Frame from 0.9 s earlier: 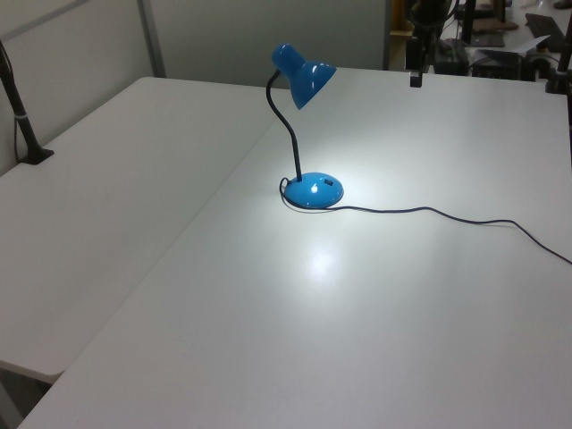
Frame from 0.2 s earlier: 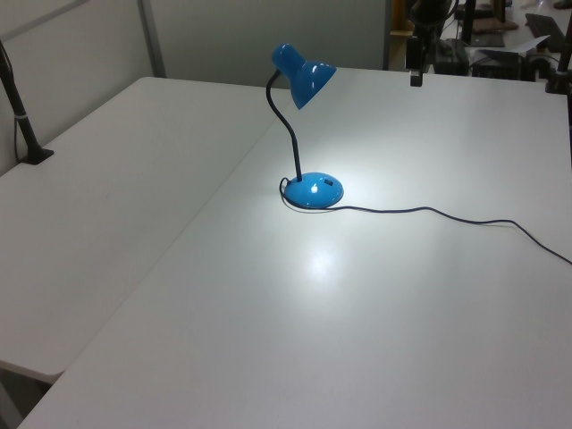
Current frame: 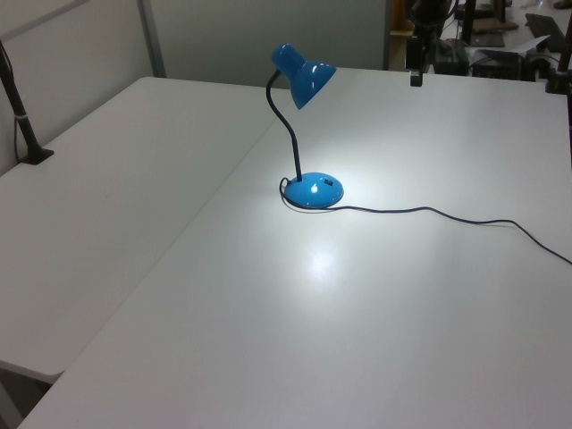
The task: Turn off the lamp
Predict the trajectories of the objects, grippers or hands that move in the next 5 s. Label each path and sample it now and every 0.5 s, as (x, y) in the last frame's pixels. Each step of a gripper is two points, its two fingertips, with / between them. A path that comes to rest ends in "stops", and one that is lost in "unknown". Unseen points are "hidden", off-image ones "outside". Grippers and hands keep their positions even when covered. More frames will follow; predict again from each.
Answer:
gripper: (428, 64)/(416, 85) (428, 65)/(416, 85) (423, 78)/(420, 84) (421, 83)/(421, 83) (401, 88)/(400, 89) (374, 128)/(374, 128) (347, 161)/(347, 161) (334, 177)/(334, 178) (330, 177)/(330, 178) (331, 181)/(331, 182) (341, 184)/(341, 184)

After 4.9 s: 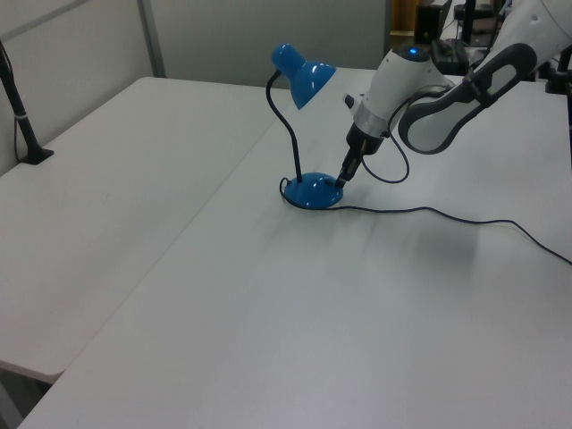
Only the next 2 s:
gripper: (338, 184)/(338, 184) (374, 167)/(374, 167) (412, 121)/(412, 121) (416, 88)/(415, 89) (420, 73)/(413, 89)

